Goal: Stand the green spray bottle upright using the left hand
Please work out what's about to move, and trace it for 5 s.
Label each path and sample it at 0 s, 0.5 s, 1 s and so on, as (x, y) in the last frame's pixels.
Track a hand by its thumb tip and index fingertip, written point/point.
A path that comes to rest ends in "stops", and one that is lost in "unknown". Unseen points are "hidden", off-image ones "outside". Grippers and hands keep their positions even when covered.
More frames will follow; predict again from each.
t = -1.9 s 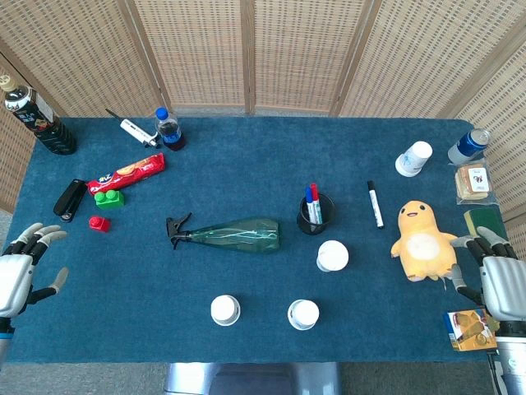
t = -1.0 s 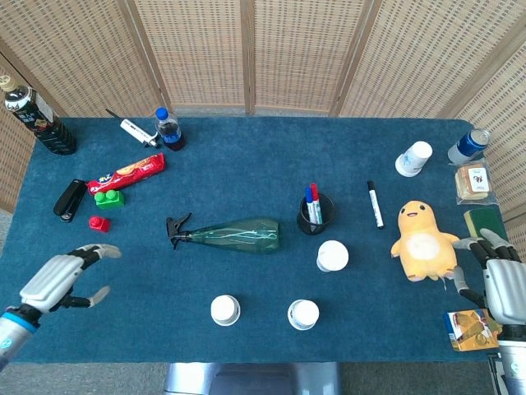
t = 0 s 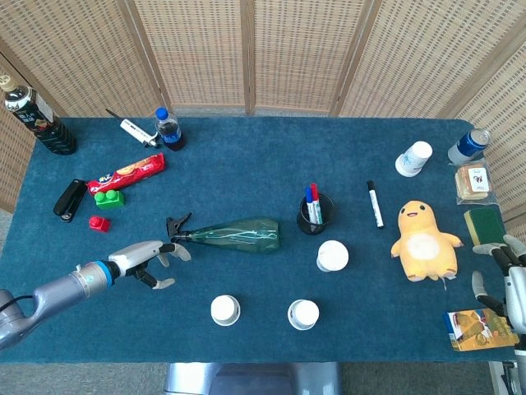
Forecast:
green spray bottle: (233, 235) (233, 235) (233, 235) (231, 233) (221, 226) (210, 215) (213, 221) (210, 216) (210, 216) (198, 200) (187, 192)
left hand: (173, 281)/(189, 258) (193, 280)/(209, 258) (239, 281)/(256, 262) (266, 277)/(280, 260) (266, 250)/(276, 234) (235, 211)/(243, 193) (230, 202)/(238, 183) (248, 255)/(262, 232) (250, 256)/(259, 238) (238, 220)/(242, 204) (214, 201)/(218, 182)
right hand: (476, 273)/(473, 249) (479, 274)/(477, 250) (487, 279)/(485, 254) (495, 283)/(494, 259) (500, 287)/(498, 263) (496, 287)/(493, 263) (494, 286)/(491, 262) (495, 287)/(492, 263) (499, 290)/(496, 266) stops

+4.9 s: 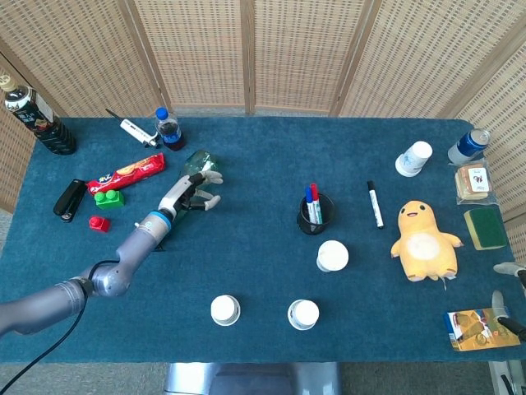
green spray bottle: (187, 192) (189, 194) (191, 195) (191, 195) (191, 195) (191, 195) (197, 191) stops
left hand: (219, 197)/(222, 181) (192, 217)/(204, 187) (159, 225)/(182, 189) (149, 226)/(172, 201) (154, 229)/(174, 211) (171, 216)/(189, 209) (194, 186)/(205, 208) (197, 177)/(227, 203) (199, 206)/(236, 194) (202, 201)/(227, 203) (201, 178)/(221, 216)
right hand: (496, 291)/(494, 267) (489, 288)/(486, 264) (482, 285)/(479, 262) (478, 284)/(474, 260) (476, 283)/(471, 259) (477, 283)/(473, 259) (480, 285)/(476, 261) (486, 288)/(481, 264) stops

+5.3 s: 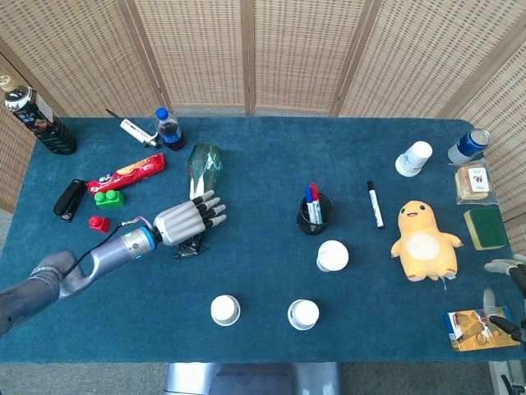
green spray bottle: (201, 190) (201, 190) (196, 189) (183, 187) (182, 179) (182, 173) (184, 182) (190, 197) (195, 205) stops
left hand: (201, 176)/(225, 217) (201, 178)/(229, 208) (197, 190)/(222, 214) (198, 201)/(220, 211) (195, 209)/(214, 190) (190, 190)/(194, 171) (169, 187)/(173, 166) (173, 184)/(173, 168) (190, 188)/(188, 173) (194, 194)/(195, 175) (188, 198)/(192, 155)

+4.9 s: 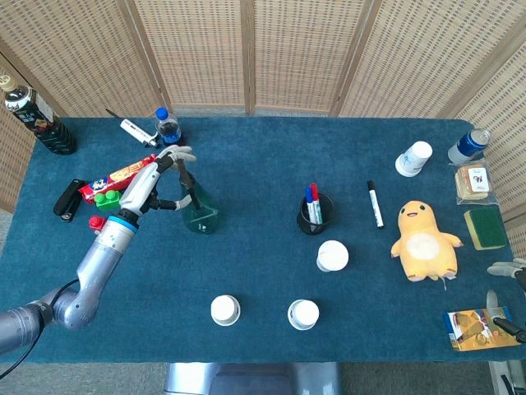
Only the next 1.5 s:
left hand: (190, 197)/(196, 159) (180, 199)/(177, 144) (156, 206)/(148, 152) (119, 231)/(114, 176)
right hand: (491, 291)/(487, 269) (490, 289)/(487, 267) (486, 283)/(482, 261) (481, 271)/(478, 249)

